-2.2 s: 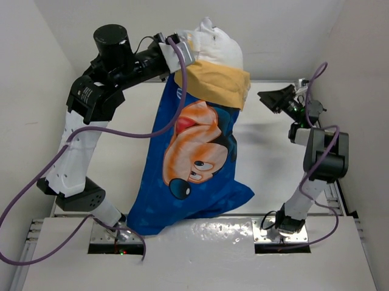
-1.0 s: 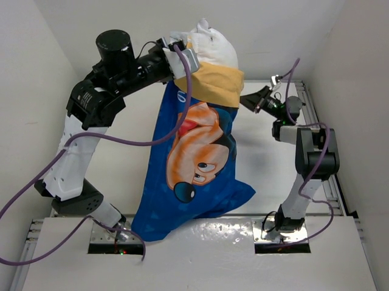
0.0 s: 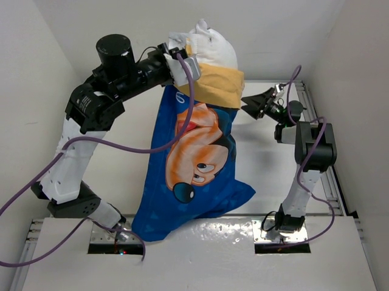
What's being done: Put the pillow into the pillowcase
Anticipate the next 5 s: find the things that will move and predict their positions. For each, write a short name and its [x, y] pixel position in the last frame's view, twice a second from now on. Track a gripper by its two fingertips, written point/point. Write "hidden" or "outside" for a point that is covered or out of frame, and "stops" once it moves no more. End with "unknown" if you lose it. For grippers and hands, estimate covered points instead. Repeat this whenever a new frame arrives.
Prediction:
white pillow: [202, 107] [201, 107] [201, 107] [198, 108] [209, 89] [221, 37] [208, 69] [208, 110] [194, 118] stops
blue and yellow Mickey Mouse pillowcase: [192, 156] [192, 156] [192, 156] [191, 158] [197, 126] [226, 54] [206, 90] [201, 137] [181, 165] stops
robot's left gripper: [191, 52]/[191, 54] [189, 50]/[190, 52] [189, 50]/[190, 52] [189, 51]/[189, 52] [160, 21]/[161, 22] outside [129, 4]/[131, 5] [147, 44]/[148, 45] [163, 89]/[164, 90] stops
robot's right gripper: [241, 99]/[241, 106] [235, 101]/[234, 109] [234, 95]/[233, 101] [232, 88]/[232, 88] [272, 35]/[272, 35] outside [302, 7]/[302, 7] [255, 94]/[255, 94] [224, 143]/[228, 140] [229, 142]/[239, 138] [224, 146]/[229, 134]

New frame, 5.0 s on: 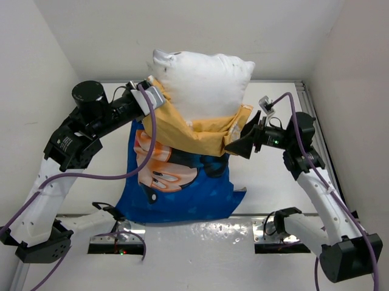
white pillow: [194, 119] [193, 116] [227, 42] [230, 52] [220, 68] [207, 66] [200, 90] [189, 76] [175, 79] [170, 63] [92, 85]
blue and yellow Mickey Mouse pillowcase: [182, 165] [183, 163] [227, 66] [230, 66] [217, 91] [210, 76] [202, 93] [193, 74] [180, 75] [175, 62] [95, 90]
robot's left gripper: [164, 92]/[164, 93] [160, 86]/[160, 87] outside outside outside outside outside outside outside outside outside
robot's right gripper: [224, 146]/[229, 134] [231, 126]/[231, 126] outside outside outside outside [317, 0]/[317, 0] outside [323, 4]/[323, 4] outside outside

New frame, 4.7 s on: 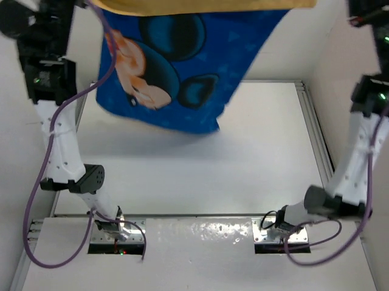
white pillow: [170, 52] [54, 102] [97, 111] [131, 111] [132, 124] [126, 119] [186, 82] [202, 114] [210, 120] [213, 116] [216, 112]
blue and yellow Mickey Mouse pillowcase: [175, 53] [55, 108] [98, 116] [134, 113] [128, 124] [121, 117] [186, 85] [204, 121] [212, 120] [214, 117] [215, 114]
robot's left gripper: outside outside outside [119, 5]/[121, 6] [124, 11]/[125, 12] [132, 15]/[133, 16] [155, 14]/[156, 15] [128, 58]/[145, 76] [123, 97]/[124, 99] [155, 140]/[158, 154] [165, 141]/[170, 160]
robot's right gripper: outside outside [223, 32]/[227, 29] [191, 66]/[207, 55] [169, 106]/[170, 91] [150, 99]/[150, 99] [199, 46]/[199, 46] [167, 100]/[168, 99] [166, 125]/[166, 125] [167, 117]/[167, 117] [174, 110]/[174, 110]

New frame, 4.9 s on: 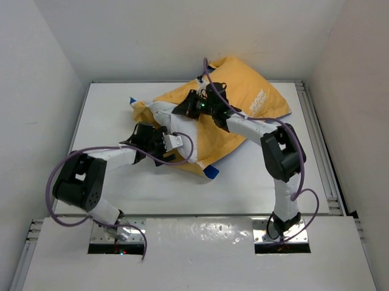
white pillow: [216, 113] [218, 111] [219, 110] [221, 109] [222, 107] [223, 111] [223, 112] [223, 112] [224, 110] [226, 110] [223, 115]
blue and yellow Mickey Mouse pillowcase: [215, 115] [216, 113] [218, 112] [219, 111] [221, 110] [219, 115] [219, 117] [219, 117] [219, 116] [218, 119] [217, 124]
robot's left gripper: [164, 140]/[169, 158] [169, 157]/[169, 158] [166, 144]/[175, 160] [175, 157]/[175, 158] [158, 152]/[158, 153] [163, 162]/[162, 173] [175, 141]/[182, 153] [179, 150]/[185, 159] [175, 135]/[175, 135] [169, 126]/[169, 127] [166, 134]/[166, 135]
robot's right gripper: [173, 111]/[173, 111] [177, 110]/[177, 110] [180, 105]/[180, 105] [184, 107]/[184, 107] [194, 97]/[194, 97] [185, 113]/[185, 113] [184, 114]/[184, 114] [185, 115]/[185, 115] [189, 113]/[189, 113] [181, 115]/[181, 115] [183, 114]/[197, 107]

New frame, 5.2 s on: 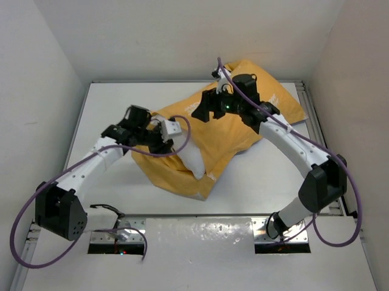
white pillow: [222, 118] [222, 118] [222, 118] [222, 117] [221, 111] [221, 106] [224, 108] [224, 110] [225, 107] [226, 105] [230, 109]
robot's left gripper: [170, 143]/[172, 152] [167, 143]/[176, 156] [172, 155]/[177, 161] [174, 152]/[175, 153] [174, 153]/[174, 154] [171, 134]/[172, 135] [173, 134]/[173, 135] [176, 140]/[176, 141] [172, 143]/[172, 144] [169, 134]/[169, 134] [175, 135]/[175, 136]
robot's right gripper: [193, 114]/[203, 109] [201, 156]/[214, 150] [198, 158]/[214, 149] [196, 157]/[200, 155] [199, 133]/[199, 133] [190, 128]/[193, 128] [197, 126]/[214, 116] [188, 142]/[188, 142] [186, 147]/[186, 147] [185, 149]/[186, 148] [187, 129]/[195, 122]

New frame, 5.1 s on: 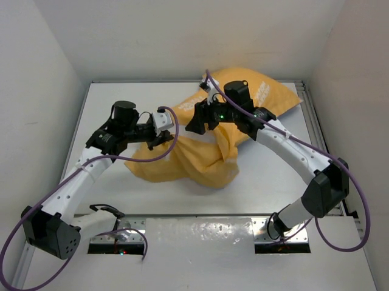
blue and yellow Mickey Mouse pillowcase: [214, 127] [216, 132] [217, 133] [219, 134] [220, 133] [222, 131] [222, 130] [220, 131] stops
robot's left gripper: [174, 137]/[174, 137] [172, 141]/[172, 142] [168, 147]/[169, 155] [147, 128]/[163, 142] [155, 135]/[169, 151] [168, 148]/[169, 149] [161, 123]/[161, 124] [161, 136]/[164, 145] [159, 122]/[159, 123] [144, 144]/[147, 160] [148, 159]/[150, 178]
robot's right gripper: [187, 127]/[195, 120] [171, 125]/[185, 114] [181, 137]/[181, 137] [190, 133]/[190, 133] [192, 130]/[192, 130] [193, 130]/[193, 130] [202, 127]/[203, 127] [192, 143]/[205, 133] [227, 125]/[233, 125] [234, 170]/[246, 170] [235, 191]/[250, 194]

